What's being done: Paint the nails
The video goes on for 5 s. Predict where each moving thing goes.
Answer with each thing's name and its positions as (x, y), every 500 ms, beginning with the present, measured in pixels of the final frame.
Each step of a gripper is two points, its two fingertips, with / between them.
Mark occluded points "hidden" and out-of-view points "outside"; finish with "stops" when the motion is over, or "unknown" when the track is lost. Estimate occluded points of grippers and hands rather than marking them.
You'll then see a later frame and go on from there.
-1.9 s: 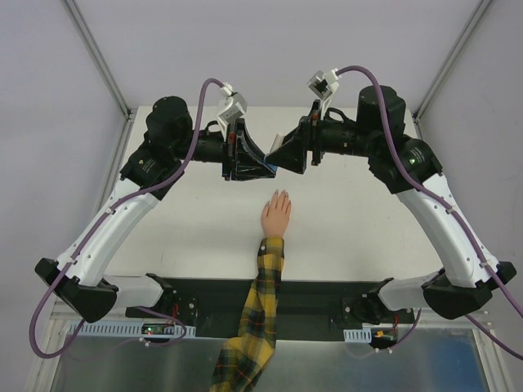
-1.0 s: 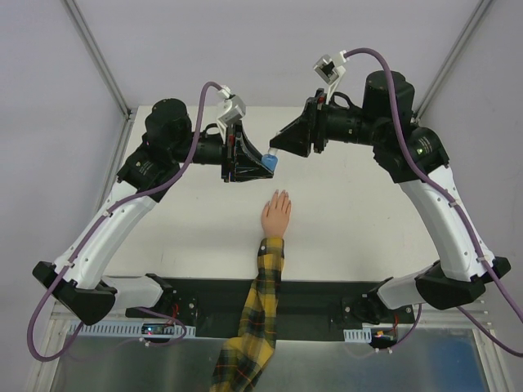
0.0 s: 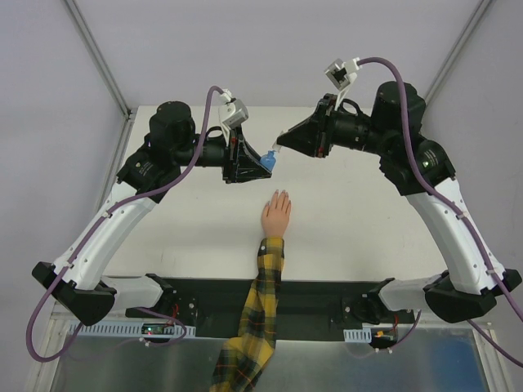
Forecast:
blue nail polish bottle: (267, 161) (267, 161) (266, 160) (257, 151) (244, 138) (238, 126) (238, 114) (240, 105) (239, 102) stops
white brush cap: (278, 143) (280, 140) (280, 140) (285, 141) (292, 143) (289, 161) (290, 174) (290, 173) (288, 175) stops
robot's left gripper: (271, 165)/(272, 169) (271, 165)/(272, 169) (270, 163)/(271, 168) (266, 164)/(267, 168) (247, 145)/(250, 148) (243, 132)/(246, 136) (241, 118)/(244, 121) (242, 109)/(245, 112) (241, 106)/(245, 109) stops
robot's right gripper: (279, 138)/(280, 136) (281, 135)/(282, 133) (281, 135)/(282, 133) (283, 132)/(285, 131) (301, 129)/(303, 129) (288, 160)/(291, 161) (289, 170)/(292, 171) (290, 171)/(292, 171) (288, 171)/(291, 171) (288, 171)/(290, 172) (286, 175)/(289, 175)

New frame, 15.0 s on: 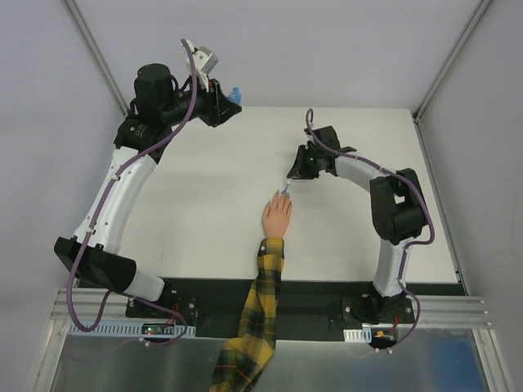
blue nail polish bottle: (235, 96) (235, 96) (235, 96) (235, 96) (235, 96) (235, 96) (232, 99) (231, 117) (253, 145) (263, 155) (266, 158)
white brush cap: (289, 180) (288, 181) (288, 181) (288, 181) (288, 181) (290, 181) (293, 180) (303, 148) (294, 133) (295, 132) (288, 133)
robot's left gripper: (238, 101)/(241, 104) (238, 101)/(241, 104) (238, 101)/(241, 104) (238, 101)/(241, 104) (238, 101)/(241, 104) (238, 101)/(241, 104) (235, 103)/(239, 106) (232, 121)/(236, 123) (257, 149)/(259, 153) (268, 159)/(269, 164) (271, 162)/(272, 167)
robot's right gripper: (290, 176)/(292, 177) (288, 178)/(291, 178) (289, 177)/(292, 178) (289, 178)/(291, 178) (290, 177)/(292, 178) (290, 177)/(293, 177) (292, 177)/(295, 178) (306, 145)/(309, 145) (294, 126)/(296, 126) (296, 124)/(298, 123) (287, 125)/(289, 124)

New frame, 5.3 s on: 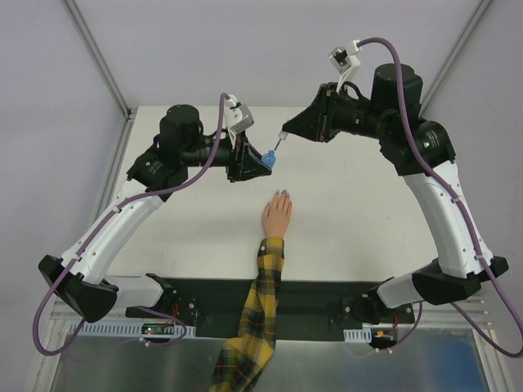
blue nail polish bottle: (268, 159) (268, 159) (269, 159) (269, 159) (269, 159) (269, 159) (269, 160) (269, 160) (275, 153) (281, 141) (279, 141)
white brush cap: (284, 134) (282, 135) (282, 135) (281, 136) (281, 137) (279, 138) (276, 143) (275, 145) (280, 139) (285, 127) (283, 123)
robot's left gripper: (272, 164)/(273, 168) (272, 163)/(273, 168) (272, 164)/(274, 168) (272, 164)/(274, 168) (272, 164)/(274, 168) (272, 164)/(274, 168) (272, 164)/(273, 169) (271, 164)/(273, 168) (279, 151)/(281, 154) (286, 141)/(289, 144) (283, 144)/(285, 148)
robot's right gripper: (285, 126)/(287, 125) (283, 126)/(285, 126) (281, 129)/(283, 129) (282, 128)/(284, 127) (282, 128)/(284, 127) (280, 131)/(282, 131) (277, 134)/(279, 133) (274, 142)/(276, 142) (279, 134)/(282, 133) (286, 124)/(291, 122) (291, 132)/(305, 124)

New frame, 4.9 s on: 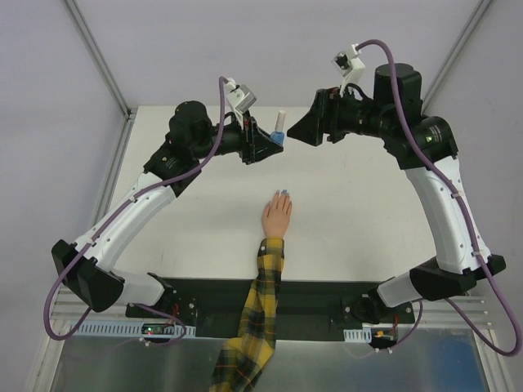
blue nail polish bottle: (277, 139) (285, 147) (285, 150) (286, 142) (288, 131) (287, 141) (291, 154) (294, 149) (299, 138) (298, 146) (297, 151)
white brush cap: (280, 121) (289, 128) (289, 131) (289, 126) (291, 114) (291, 123) (294, 136) (297, 132) (302, 123) (302, 129) (302, 133)
robot's left gripper: (281, 141)/(283, 144) (291, 151)/(291, 155) (291, 156)/(290, 159) (288, 144)/(290, 147) (298, 132)/(301, 135) (293, 149)/(295, 152) (296, 160)/(296, 164) (298, 151)/(300, 154) (301, 138)/(303, 141) (297, 148)/(299, 150) (302, 158)/(302, 161)
robot's right gripper: (289, 132)/(305, 126) (285, 133)/(287, 122) (283, 130)/(282, 126) (276, 126)/(278, 125) (294, 113)/(301, 112) (296, 126)/(314, 115) (288, 134)/(290, 131) (288, 130)/(290, 128) (298, 117)/(303, 117) (288, 138)/(312, 127) (291, 136)/(295, 132)

